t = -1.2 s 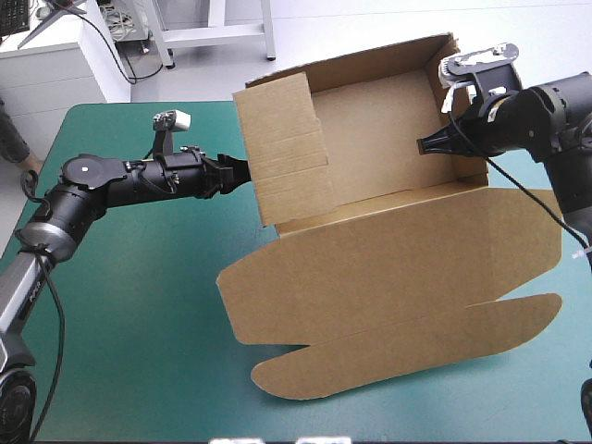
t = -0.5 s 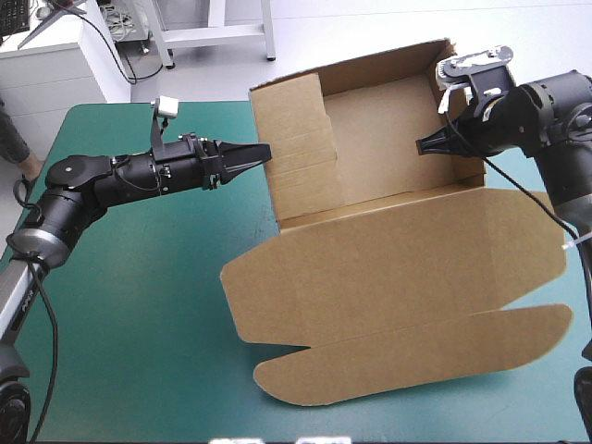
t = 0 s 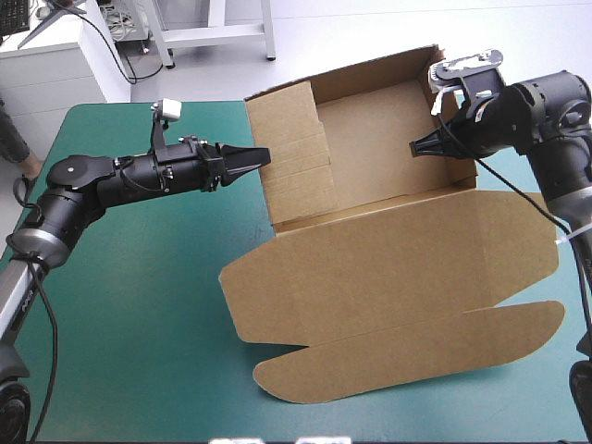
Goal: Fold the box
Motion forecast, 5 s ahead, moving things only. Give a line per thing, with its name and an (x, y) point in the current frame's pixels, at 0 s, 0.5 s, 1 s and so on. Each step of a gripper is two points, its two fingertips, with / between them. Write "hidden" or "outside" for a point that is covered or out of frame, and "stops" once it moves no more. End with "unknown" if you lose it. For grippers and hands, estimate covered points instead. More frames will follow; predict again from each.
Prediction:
brown cardboard box: (383, 228) (372, 238) (341, 250) (317, 268) (312, 283) stops
left gripper: (269, 153)/(269, 160) (262, 170)/(262, 176) (243, 177)/(241, 182) (228, 186)/(224, 189) (229, 198)/(225, 200) (234, 205)/(230, 207) (240, 209)/(235, 211) (237, 208)/(233, 210) (213, 173)/(209, 176) (190, 130)/(185, 133) outside
right gripper: (441, 144)/(449, 143) (426, 146)/(433, 144) (394, 159)/(402, 157) (370, 177)/(377, 175) (365, 191)/(372, 190) (363, 198)/(370, 196) (359, 199)/(367, 197) (355, 194)/(362, 193) (351, 180)/(357, 179) (349, 169)/(355, 168) (350, 172)/(357, 171)

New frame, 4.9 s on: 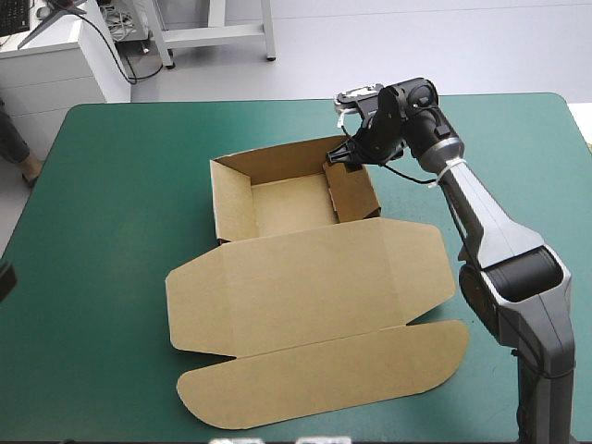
brown cardboard box: (310, 284) (310, 284) (328, 275) (382, 247) (476, 231) (490, 232) stops
left gripper: outside (61, 344)/(87, 407) (77, 370)/(100, 430) (83, 371)/(107, 428) (80, 370)/(105, 425) (84, 369)/(109, 422) (92, 368)/(116, 421) (96, 367)/(118, 421) (102, 368)/(121, 423) (103, 367)/(122, 424) (107, 369)/(125, 426)
right gripper: (349, 169)/(355, 168) (355, 181)/(362, 179) (376, 191)/(393, 187) (439, 176)/(449, 174) (565, 187)/(573, 188) (581, 190)/(590, 192) outside outside (506, 302)/(477, 358) (465, 337)/(450, 402) (468, 341)/(452, 402)

